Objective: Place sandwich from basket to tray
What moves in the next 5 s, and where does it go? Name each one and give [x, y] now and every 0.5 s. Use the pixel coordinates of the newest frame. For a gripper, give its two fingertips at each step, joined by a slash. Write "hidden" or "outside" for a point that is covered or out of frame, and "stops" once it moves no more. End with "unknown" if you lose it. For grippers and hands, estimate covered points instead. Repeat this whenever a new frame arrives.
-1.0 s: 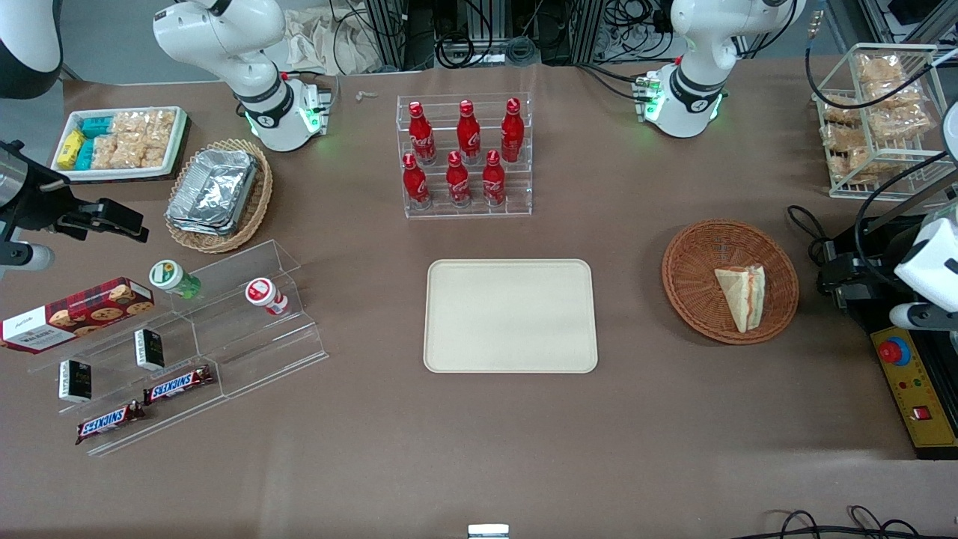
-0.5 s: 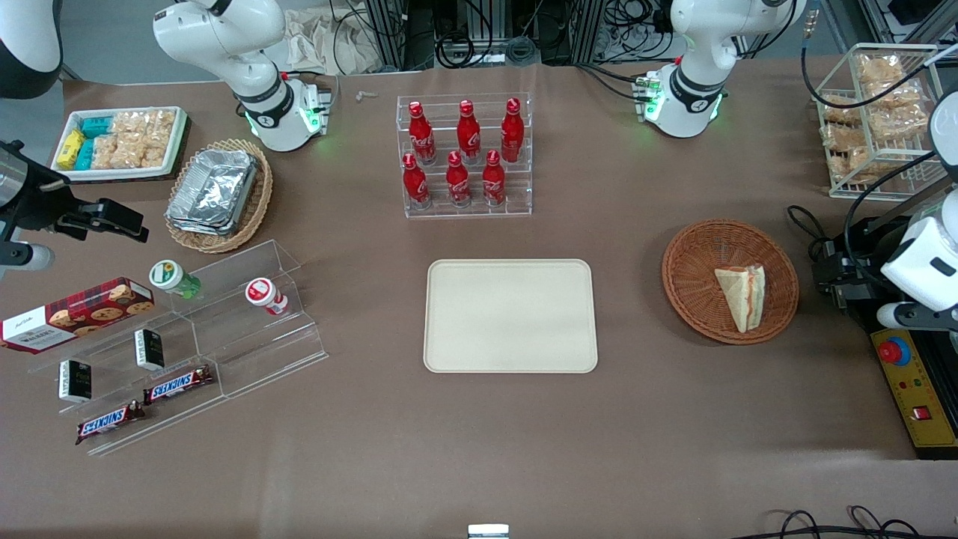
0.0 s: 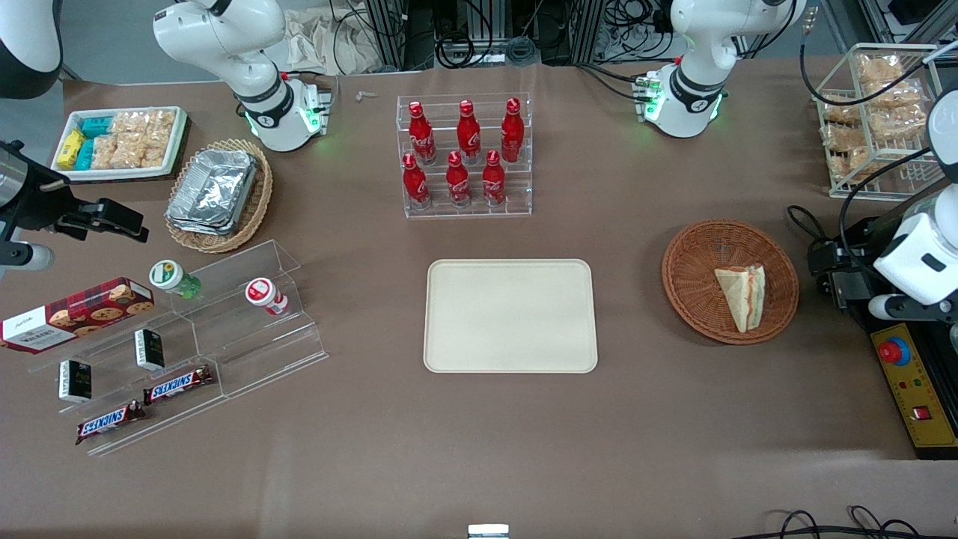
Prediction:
wrapped triangular sandwich: [742, 295] [742, 295] [742, 295] [742, 295] [742, 295] [742, 295] [742, 295] [740, 297] [721, 300] [677, 298] [633, 295]
gripper: [815, 272]/[878, 272] [786, 263]/[842, 262] [762, 263]/[810, 262] [747, 275]/[791, 272] [740, 279]/[783, 275] [733, 281]/[775, 277] [734, 282]/[770, 277] [741, 284]/[751, 282] [725, 294]/[734, 290] [728, 295]/[736, 291] [649, 292]/[657, 289]

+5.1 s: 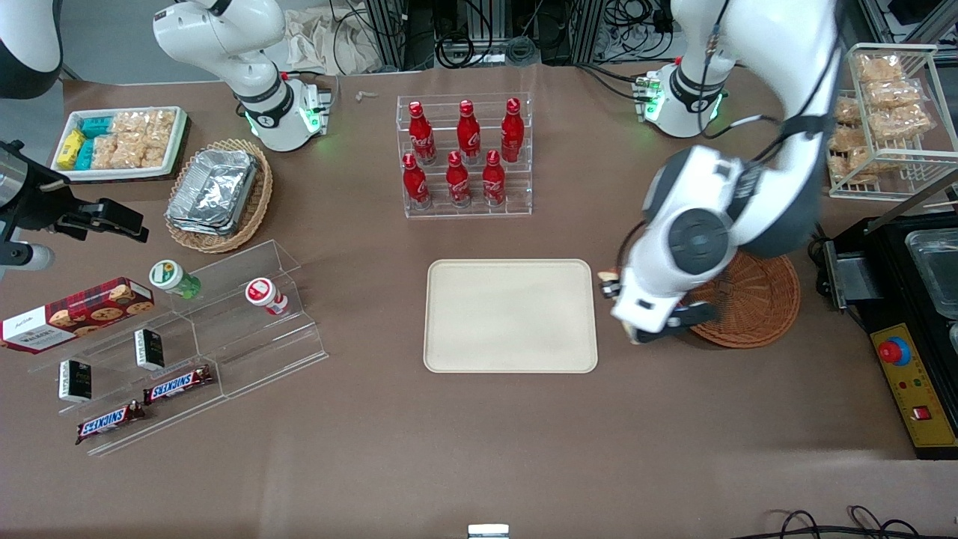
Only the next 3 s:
wrapped triangular sandwich: [623, 295] hidden hidden hidden hidden hidden [570, 317]
gripper: [627, 291]/[635, 288] [579, 305]/[586, 303] [574, 307]/[581, 305] [569, 305]/[576, 304] [569, 312]/[600, 305] [639, 312]/[687, 300] [736, 290]/[791, 285]

